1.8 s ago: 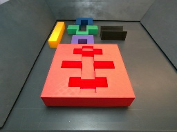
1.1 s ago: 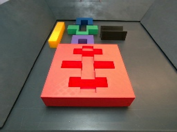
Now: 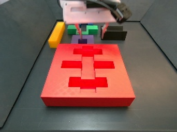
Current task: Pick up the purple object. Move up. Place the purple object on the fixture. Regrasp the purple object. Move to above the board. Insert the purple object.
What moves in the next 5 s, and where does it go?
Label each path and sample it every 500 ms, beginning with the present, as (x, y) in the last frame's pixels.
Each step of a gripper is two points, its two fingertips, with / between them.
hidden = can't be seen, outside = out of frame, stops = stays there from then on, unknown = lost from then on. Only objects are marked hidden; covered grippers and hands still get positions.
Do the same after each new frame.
gripper: (101, 37)/(82, 38) (103, 42)/(83, 42) (103, 40)/(83, 41) (106, 42)/(86, 43) (107, 44)/(87, 44) (104, 40)/(84, 41) (103, 41)/(83, 41) (103, 45)/(84, 45) (100, 48)/(81, 48) (99, 50)/(80, 49) (93, 50)/(85, 50)

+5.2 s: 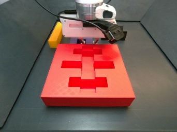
purple U-shaped block: (81, 42) (81, 43) (81, 42) (80, 34) (76, 34) (89, 20) (101, 7) (108, 3) (110, 6) (112, 8) (114, 13)
gripper: (93, 50)/(85, 50) (93, 50)/(85, 50) (92, 50)/(84, 50) (92, 42)/(84, 42) (89, 41)/(80, 41) (103, 27)/(94, 27) (118, 10)/(107, 10) (124, 4)/(114, 3) outside outside/(117, 0) (127, 12)/(118, 13)

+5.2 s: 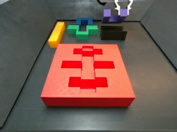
purple U-shaped block: (115, 16) (115, 23) (115, 28) stops
gripper: (127, 15)/(119, 15) (127, 21)/(119, 22) (128, 26)/(120, 27) (134, 26)/(116, 27) (139, 12)/(120, 14) (149, 11)/(129, 14) (156, 10)/(135, 15) outside/(138, 5) outside/(134, 3) (150, 2)/(129, 2) (151, 11)/(130, 10)

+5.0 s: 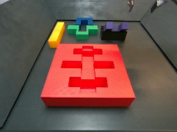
gripper: (151, 11)/(130, 10) (142, 15)/(123, 12) (138, 24)/(119, 20) (139, 25)/(121, 22) (136, 28)/(118, 25) (134, 30)/(117, 27) (130, 29)/(122, 28) (130, 28)/(122, 27) (129, 28)/(121, 26) (130, 24)/(123, 22) outside

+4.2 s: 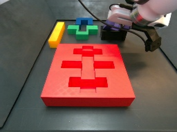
purple U-shaped block: (116, 27) hidden hidden hidden hidden hidden hidden (73, 14) (79, 35) (85, 54) (88, 62)
gripper: (128, 29)/(120, 27) (134, 11)/(126, 9) outside outside outside outside outside outside (108, 25)/(87, 25) (116, 54)/(96, 55) (114, 63)/(96, 64)

